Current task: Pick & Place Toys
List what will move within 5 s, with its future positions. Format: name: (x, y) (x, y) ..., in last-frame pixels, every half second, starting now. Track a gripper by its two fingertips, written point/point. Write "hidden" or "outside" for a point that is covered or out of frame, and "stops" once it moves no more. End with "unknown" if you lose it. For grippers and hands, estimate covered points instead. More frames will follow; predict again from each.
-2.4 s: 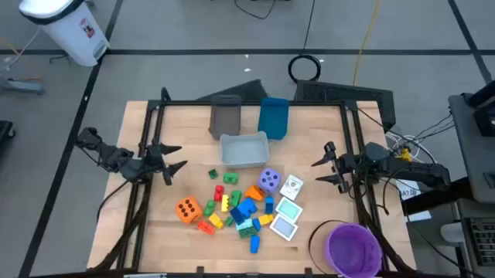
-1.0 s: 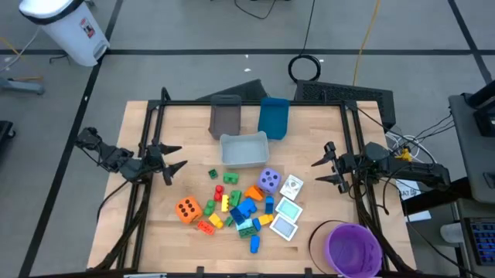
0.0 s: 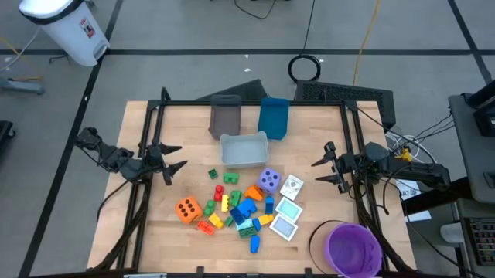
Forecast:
face-up white playing card: (292, 187) (292, 187) (292, 187) (292, 187) (292, 187) (291, 188) (291, 189) (292, 189) (280, 166) (278, 141) (275, 116)
robot's right gripper: (313, 181)/(309, 170) (313, 181)/(309, 170) (316, 166)/(313, 155) (310, 166)/(307, 157) (285, 196)/(279, 176) (296, 199)/(287, 181) (297, 197)/(287, 180) (297, 195)/(290, 183) (280, 174)/(279, 160) (270, 126)/(279, 117) (270, 117)/(280, 111)

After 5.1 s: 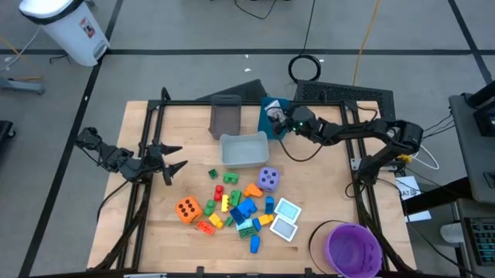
face-up white playing card: (275, 111) (273, 117) (271, 123) stops
teal-backed playing card: (288, 210) (288, 210) (288, 210) (288, 210) (288, 210) hidden hidden (300, 173) stops
robot's right gripper: (269, 116)/(280, 110) (268, 115)/(279, 108) (259, 134)/(266, 123) (281, 208)/(281, 191) (291, 227)/(288, 212) (296, 196)/(296, 181) (303, 177)/(307, 162) (303, 177)/(308, 162) (300, 180)/(305, 166) (298, 182)/(301, 167) (286, 180)/(288, 165)

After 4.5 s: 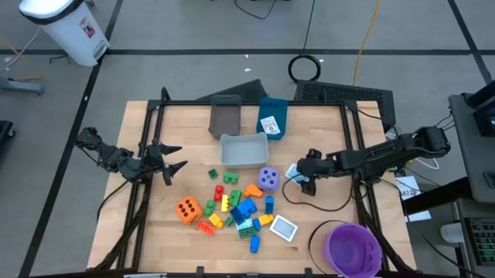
teal-backed playing card: (297, 175) (298, 176) (299, 177) (299, 177) (297, 175) (297, 174) (297, 174) (293, 172) (283, 168) (272, 166) (264, 165)
robot's right gripper: (298, 182)/(301, 167) (286, 180)/(288, 165) (282, 193)/(280, 178) (281, 198)/(276, 182) (287, 192)/(288, 174) (297, 185)/(302, 170) (298, 184)/(304, 169) (299, 183)/(303, 171) (287, 180)/(290, 167) (274, 172)/(274, 158) (268, 179)/(266, 165)

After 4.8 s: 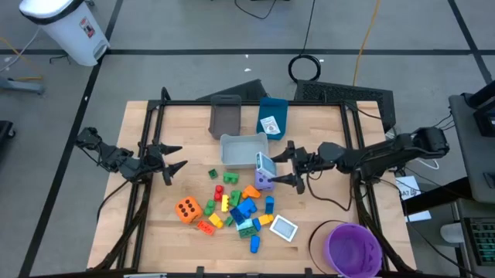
teal-backed playing card: (266, 165) (260, 165) (257, 157) (259, 137) (260, 117) (266, 115) (269, 116) (269, 120) stops
robot's right gripper: (271, 176)/(268, 162) (264, 174)/(263, 161) (259, 166)/(260, 153) (253, 152)/(257, 140) (256, 131)/(264, 121) (266, 122)/(276, 116) (267, 125)/(277, 119) (267, 126)/(278, 119) (261, 133)/(271, 122) (256, 180)/(257, 162) (272, 229)/(268, 210)

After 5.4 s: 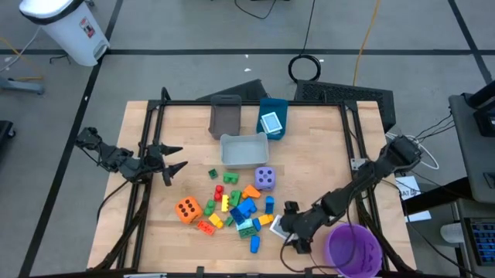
gray-backed playing card: (283, 227) (286, 221) (294, 203) (294, 203) (293, 201) (287, 196) (283, 196) stops
robot's right gripper: (284, 245)/(280, 226) (290, 232)/(291, 215) (287, 210)/(290, 193) (291, 209)/(296, 193) (298, 206)/(301, 192) (289, 202)/(292, 189) (280, 205)/(281, 190) stops

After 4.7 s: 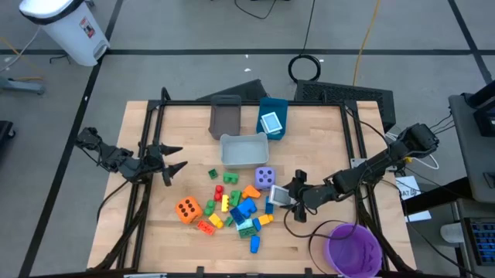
gray-backed playing card: (281, 196) (281, 196) (281, 196) (271, 194) (259, 153) (263, 142) (267, 132) (270, 124) stops
robot's right gripper: (280, 204)/(281, 190) (280, 204)/(281, 190) (280, 204)/(281, 190) (269, 201)/(270, 187) (255, 162)/(259, 150) (267, 125)/(275, 117) (266, 124)/(275, 115) (265, 129)/(273, 118) (259, 179)/(257, 161) (261, 184)/(260, 166) (264, 182)/(264, 168)

